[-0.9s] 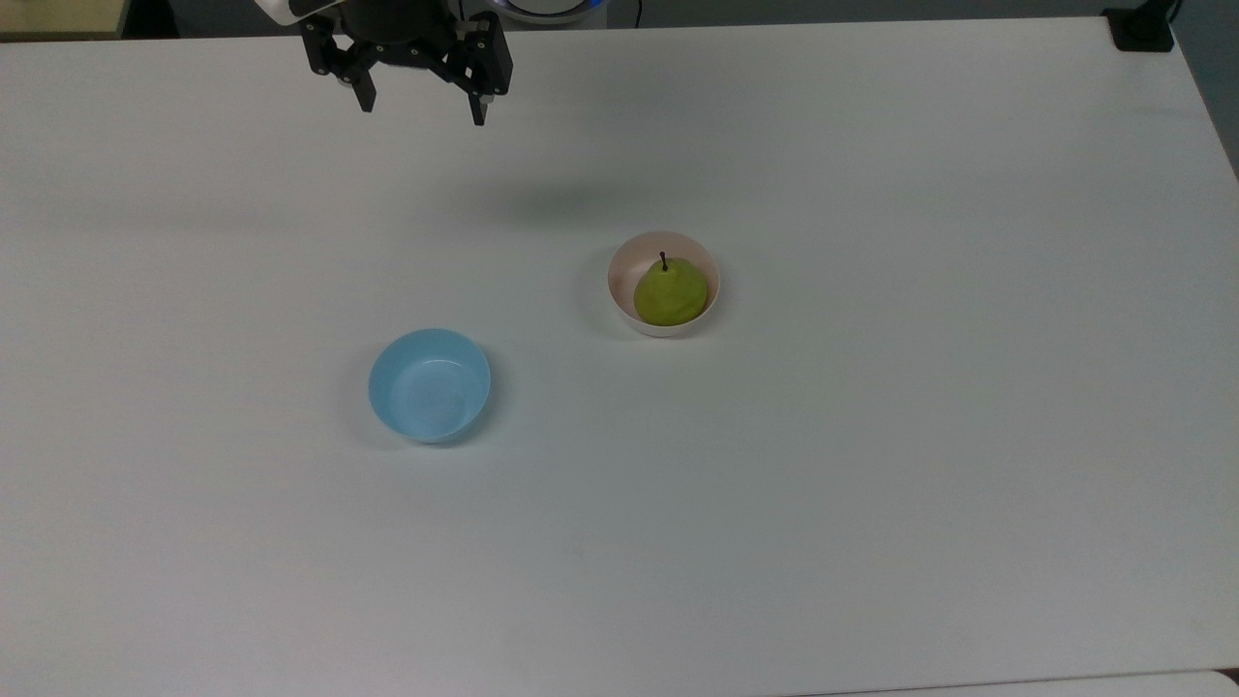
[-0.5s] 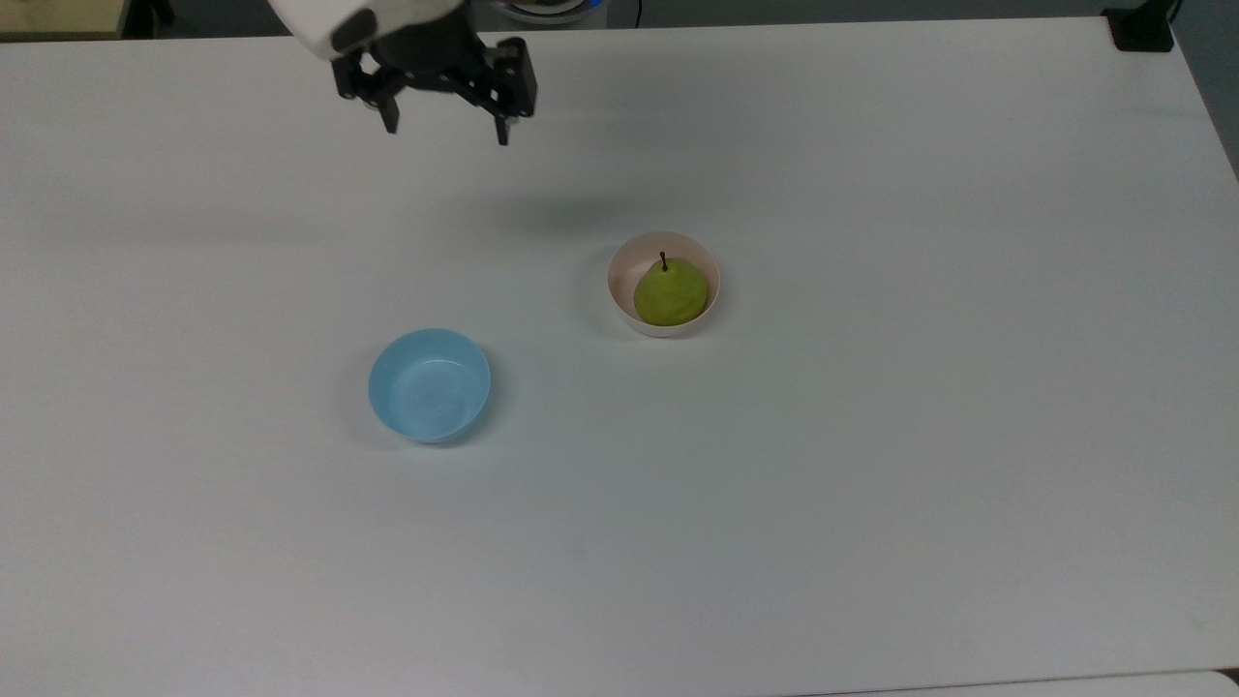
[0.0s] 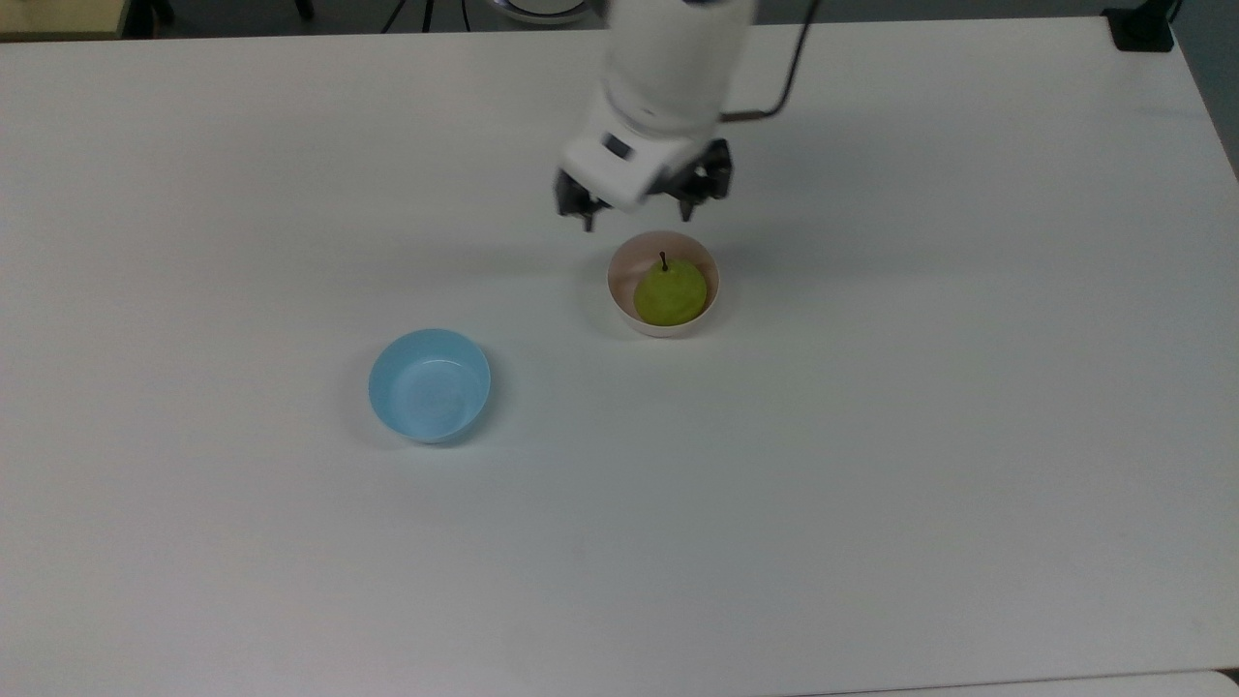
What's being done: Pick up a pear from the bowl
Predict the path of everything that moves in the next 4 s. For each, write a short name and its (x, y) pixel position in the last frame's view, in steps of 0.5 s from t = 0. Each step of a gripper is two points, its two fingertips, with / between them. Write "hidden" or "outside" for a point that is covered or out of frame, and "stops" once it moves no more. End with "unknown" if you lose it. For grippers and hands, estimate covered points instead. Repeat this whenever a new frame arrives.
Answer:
green pear: (670, 292) (669, 292) (662, 277) (644, 252) (574, 189) (438, 172) (413, 224) (432, 269) hidden
gripper: (587, 223)/(677, 217) (636, 298)/(715, 286) (640, 304)/(684, 295) (628, 283)/(672, 275) (553, 206)/(605, 200) (369, 171)/(423, 170) (386, 251)/(433, 249) (408, 290)/(456, 286) (388, 285)/(474, 278)

